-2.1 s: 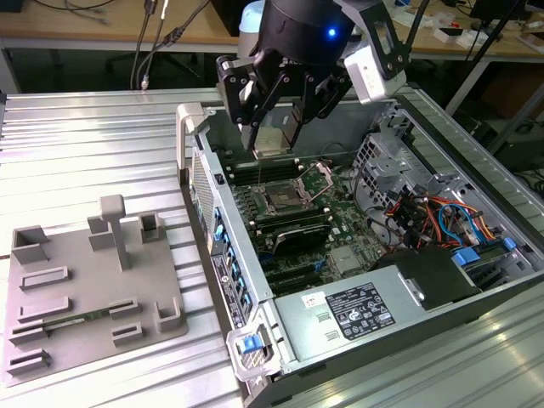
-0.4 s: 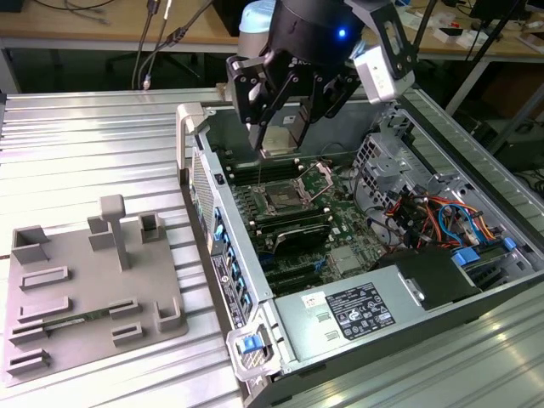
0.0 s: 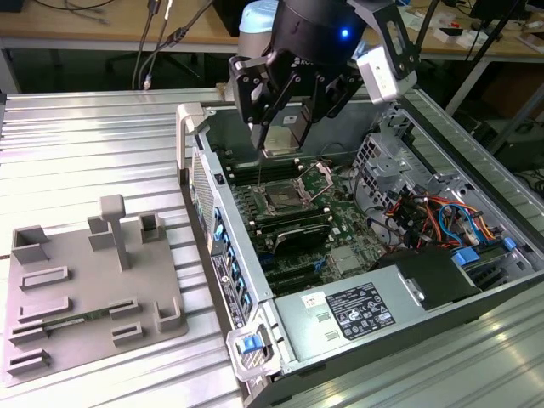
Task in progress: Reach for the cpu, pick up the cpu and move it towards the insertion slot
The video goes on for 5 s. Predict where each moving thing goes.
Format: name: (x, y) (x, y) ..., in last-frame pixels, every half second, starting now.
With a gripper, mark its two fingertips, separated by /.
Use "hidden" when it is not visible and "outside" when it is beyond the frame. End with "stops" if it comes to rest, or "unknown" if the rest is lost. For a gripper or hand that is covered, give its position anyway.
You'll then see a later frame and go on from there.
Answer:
square silver CPU: (280, 141) (283, 141) (287, 140) (291, 140) (293, 139) (292, 137) (290, 134) (288, 130) (287, 127) (285, 125) (284, 123)
gripper: (292, 150)/(258, 154) (295, 150)/(261, 154) (299, 149)/(265, 153) (302, 149)/(269, 153) (305, 148)/(272, 152) (305, 148)/(273, 152) (303, 144)/(271, 147) (299, 139)/(267, 142) (297, 136)/(266, 139) (296, 133)/(264, 136) (295, 131)/(263, 134)

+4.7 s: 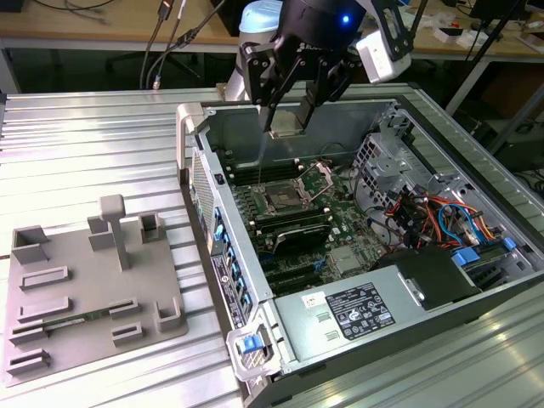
square silver CPU: (285, 124) (284, 122) (283, 120) (283, 119) (282, 118) (282, 117) (282, 117) (283, 115) (284, 112) (285, 109) (290, 105)
gripper: (295, 132)/(264, 135) (294, 130)/(263, 134) (293, 129)/(262, 132) (293, 128)/(262, 131) (293, 126)/(262, 129) (293, 126)/(262, 129) (293, 126)/(262, 129) (292, 126)/(262, 128) (291, 122)/(260, 125) (293, 118)/(264, 120) (299, 114)/(270, 116)

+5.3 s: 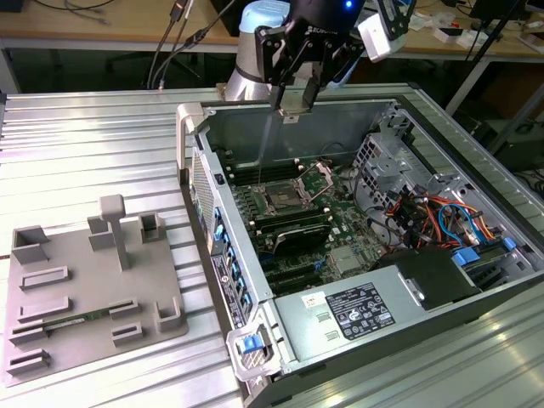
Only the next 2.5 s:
square silver CPU: (293, 103) (299, 102) (303, 101) stops
gripper: (302, 111)/(273, 113) (308, 109)/(280, 111) (311, 109)/(283, 111) stops

